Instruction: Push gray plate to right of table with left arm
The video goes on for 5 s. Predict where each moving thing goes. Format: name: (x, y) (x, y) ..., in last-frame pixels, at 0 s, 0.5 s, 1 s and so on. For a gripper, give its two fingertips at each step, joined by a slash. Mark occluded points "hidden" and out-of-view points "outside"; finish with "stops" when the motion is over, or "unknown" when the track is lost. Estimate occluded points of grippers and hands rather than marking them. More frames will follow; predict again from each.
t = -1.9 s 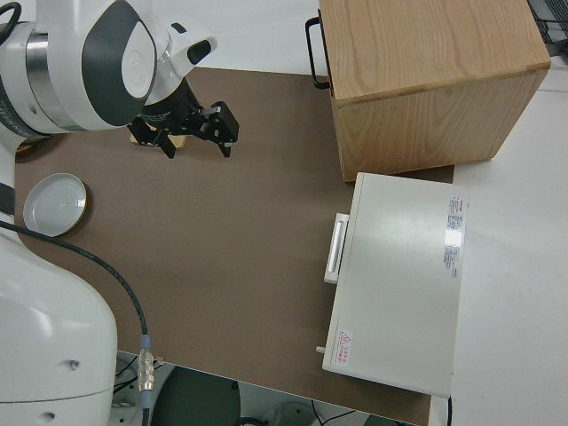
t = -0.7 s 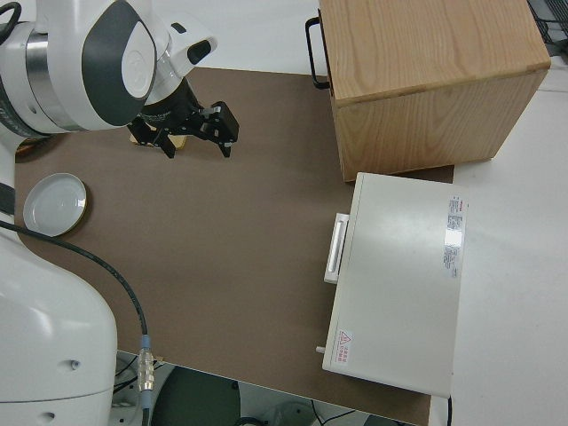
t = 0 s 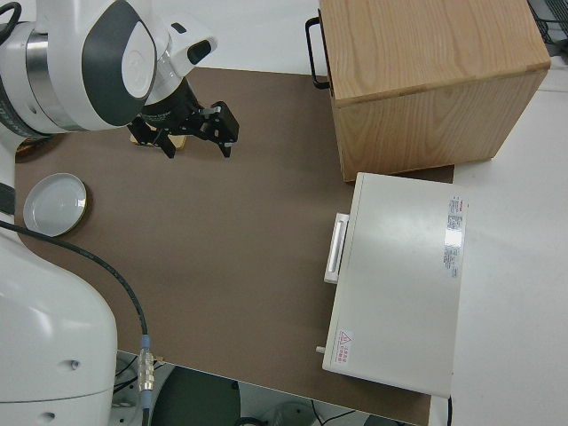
gray plate: (55, 205) (55, 205) (55, 205) (55, 205) (55, 205) (55, 205) (58, 205) (60, 204) (66, 205) (92, 210) (118, 215)
left gripper: outside outside outside outside outside (20, 213)/(42, 205) (26, 212)/(41, 206) (31, 212)/(40, 207) (40, 212)/(42, 209) (65, 219)/(68, 216) (91, 226)/(94, 223)

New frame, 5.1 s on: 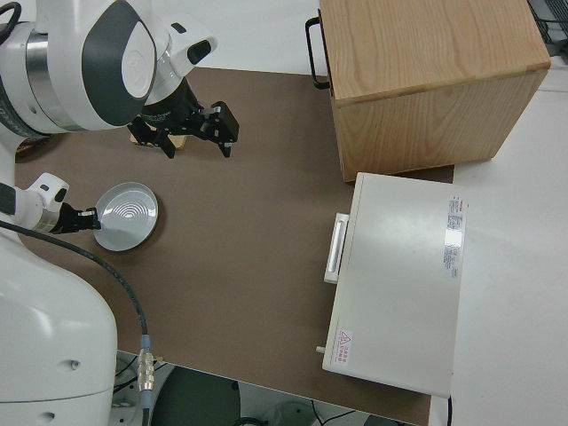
gray plate: (125, 217) (155, 225) (180, 233) (197, 240) (214, 247) (218, 249) stops
left gripper: (98, 228)/(100, 225) (127, 239)/(130, 235) (151, 248)/(154, 245) (168, 256)/(171, 253) (186, 264)/(188, 261) (190, 268)/(194, 264) (174, 258)/(187, 252) (148, 243)/(172, 233) (122, 227)/(158, 214) (59, 189)/(100, 178) (13, 161)/(55, 152)

